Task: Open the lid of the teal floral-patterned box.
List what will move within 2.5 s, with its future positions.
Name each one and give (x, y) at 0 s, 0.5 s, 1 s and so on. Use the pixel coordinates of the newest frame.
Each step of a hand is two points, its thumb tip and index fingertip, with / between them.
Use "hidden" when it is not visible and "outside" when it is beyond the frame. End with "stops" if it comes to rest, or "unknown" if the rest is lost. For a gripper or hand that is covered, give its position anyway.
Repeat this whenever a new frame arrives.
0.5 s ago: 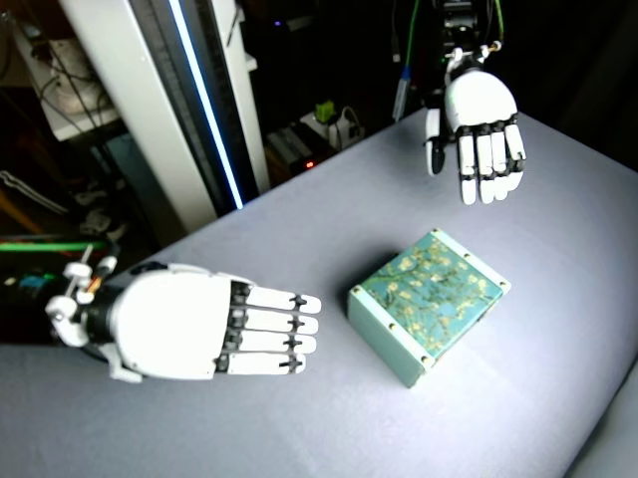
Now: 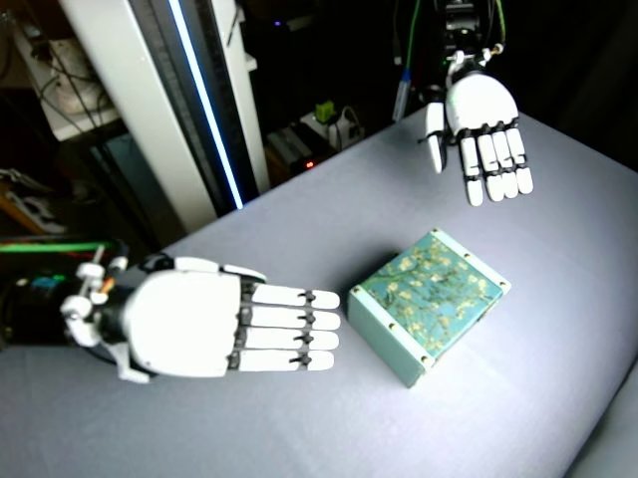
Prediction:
teal floral box with hinged lid: (426, 303) (426, 303) (426, 303) (428, 304) (437, 301) (449, 294)
left robot hand: (265, 279)/(338, 301) (273, 293)/(347, 316) (284, 283)/(354, 311) (290, 277)/(359, 308) (301, 270)/(374, 305) (316, 262)/(398, 300)
right robot hand: (439, 171)/(477, 204) (435, 200)/(469, 239) (425, 208)/(456, 247) (421, 208)/(457, 248) (429, 202)/(474, 240) (449, 195)/(504, 225)

